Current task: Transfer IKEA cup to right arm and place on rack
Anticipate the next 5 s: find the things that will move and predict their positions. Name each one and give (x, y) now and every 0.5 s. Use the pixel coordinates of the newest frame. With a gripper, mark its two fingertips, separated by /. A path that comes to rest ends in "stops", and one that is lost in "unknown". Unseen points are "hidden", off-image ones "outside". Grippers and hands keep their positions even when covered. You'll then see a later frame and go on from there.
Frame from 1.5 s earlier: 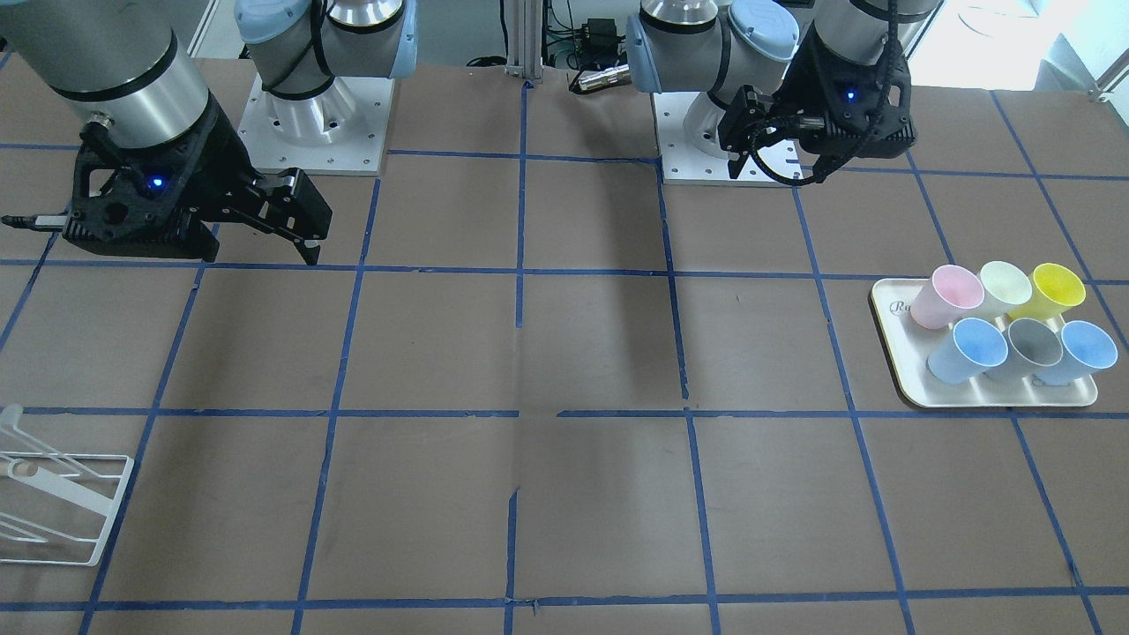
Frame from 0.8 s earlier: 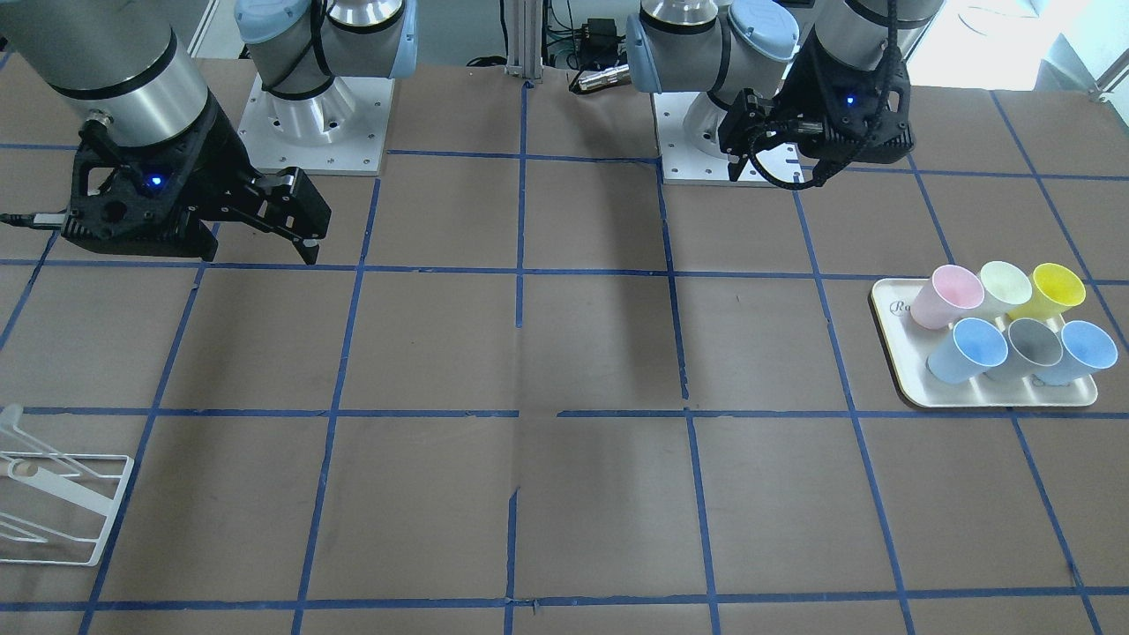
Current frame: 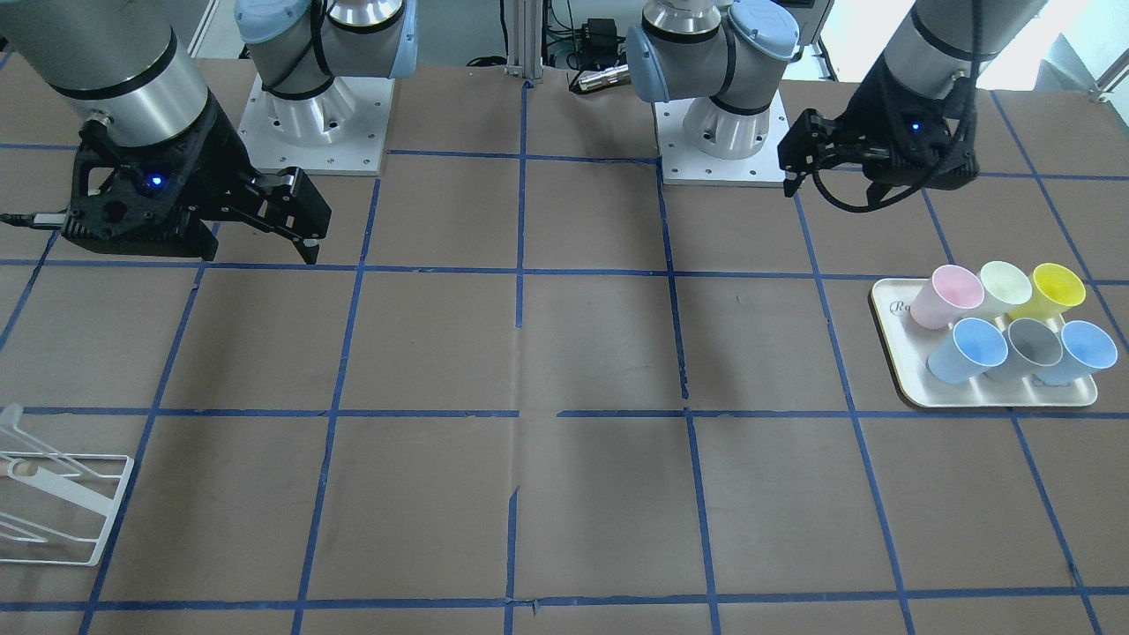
light blue cup: (965, 349) (965, 349) (965, 349) (965, 349) (965, 349) (965, 349) (965, 349) (965, 347) (965, 345) (906, 328) (818, 305)
robot's left gripper: (867, 202)/(792, 194) (984, 223)/(909, 214) (1065, 270)/(989, 258) (1076, 324)/(1006, 304) (1060, 364)/(996, 339) (1045, 374)/(984, 346) (1028, 377)/(974, 348) (1003, 371)/(980, 359) (994, 357)/(993, 356) (965, 349)/(964, 348) (857, 323)/(857, 322)

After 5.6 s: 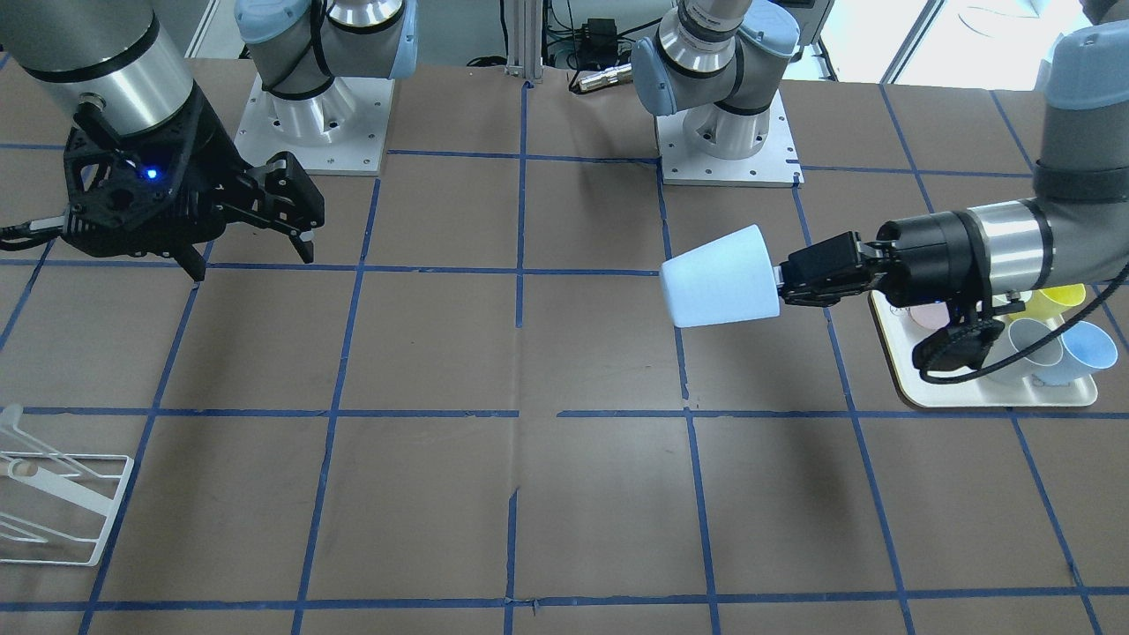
light blue cup: (720, 279) (622, 264) (525, 249) (467, 233) (451, 216) (450, 212) (448, 208) (448, 205) (450, 208) (458, 216) (451, 229)
robot's left gripper: (732, 288)/(732, 287) (597, 287)/(598, 286) (516, 268)/(516, 267) (482, 245)/(483, 244) (468, 232)/(468, 231) (467, 229)/(467, 228) (467, 224)/(467, 223) (467, 222)/(467, 221) (467, 221)/(467, 219) (467, 214)/(468, 213) (482, 221)/(487, 197)
robot's right gripper: (305, 256)/(207, 272) (314, 256)/(219, 303) (311, 220)/(226, 305) (336, 166)/(272, 268) (406, 144)/(369, 237) (418, 145)/(386, 238) (429, 148)/(397, 248) (446, 166)/(418, 270) (452, 170)/(425, 270) (458, 172)/(434, 262) (456, 181)/(436, 255)

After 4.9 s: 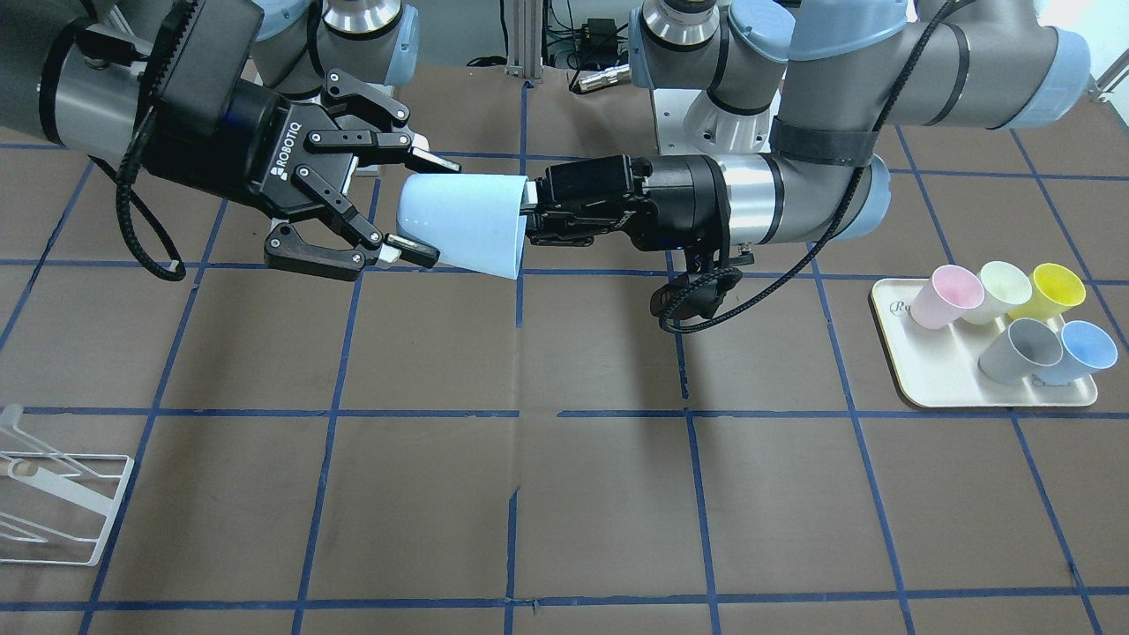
light blue cup: (464, 222) (417, 246) (371, 270) (284, 285) (180, 301) (113, 334) (47, 367) (4, 393) (12, 401) (20, 409) (28, 416)
robot's left gripper: (475, 220)/(478, 202) (502, 228)/(514, 195) (557, 238)/(571, 211) (672, 219)/(676, 187) (806, 215)/(761, 195) (908, 249)/(838, 241) (856, 271)/(780, 267) (834, 256)/(756, 255) (820, 226)/(741, 223) (809, 217)/(729, 214) (813, 217)/(733, 214)
robot's right gripper: (458, 179)/(437, 255) (448, 181)/(426, 256) (400, 215)/(372, 287) (290, 246)/(248, 311) (141, 254)/(94, 311) (5, 294)/outside outside outside outside (0, 367)/outside (8, 365)/outside

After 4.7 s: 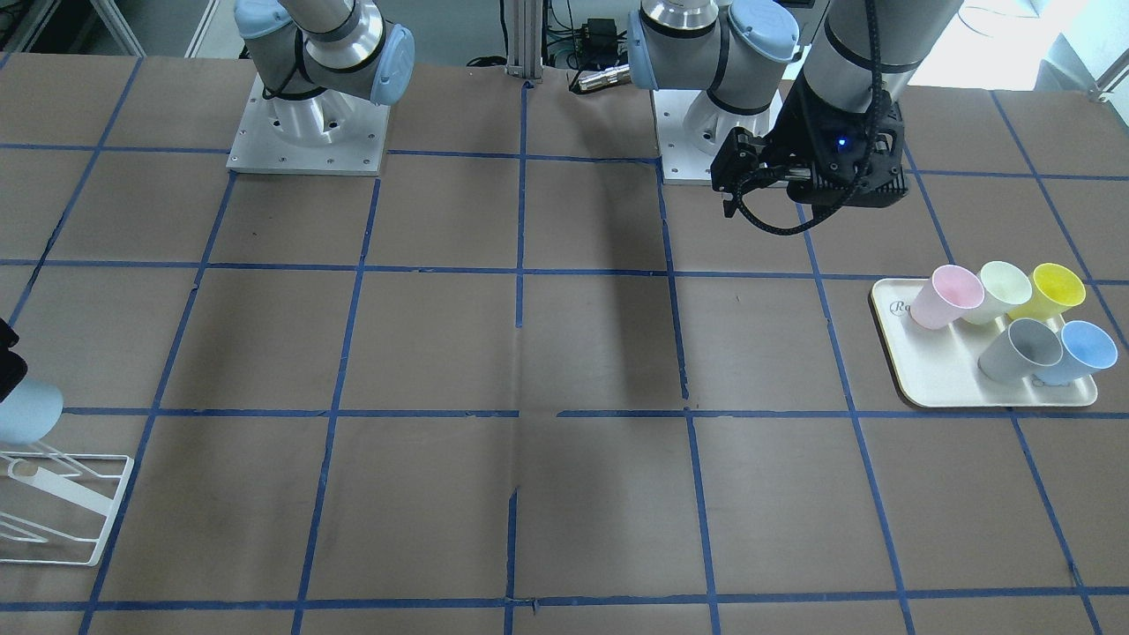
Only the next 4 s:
light blue cup: (23, 413) (31, 419) (40, 425) stops
robot's right gripper: (4, 370)/outside (9, 357)/outside (0, 368)/outside (87, 367)/outside (236, 322)/(124, 342) (310, 299)/(211, 296) (299, 308)/(202, 302) (306, 296)/(210, 293) (296, 294)/(199, 289)

